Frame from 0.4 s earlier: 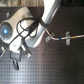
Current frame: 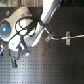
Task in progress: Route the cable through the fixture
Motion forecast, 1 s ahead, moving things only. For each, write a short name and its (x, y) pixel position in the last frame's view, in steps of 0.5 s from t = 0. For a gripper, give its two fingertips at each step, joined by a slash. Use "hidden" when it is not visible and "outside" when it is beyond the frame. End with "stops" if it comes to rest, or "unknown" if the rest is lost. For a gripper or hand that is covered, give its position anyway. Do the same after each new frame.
robot gripper: (21, 32)/(21, 31) (21, 31)/(21, 30) (20, 31)/(21, 29)

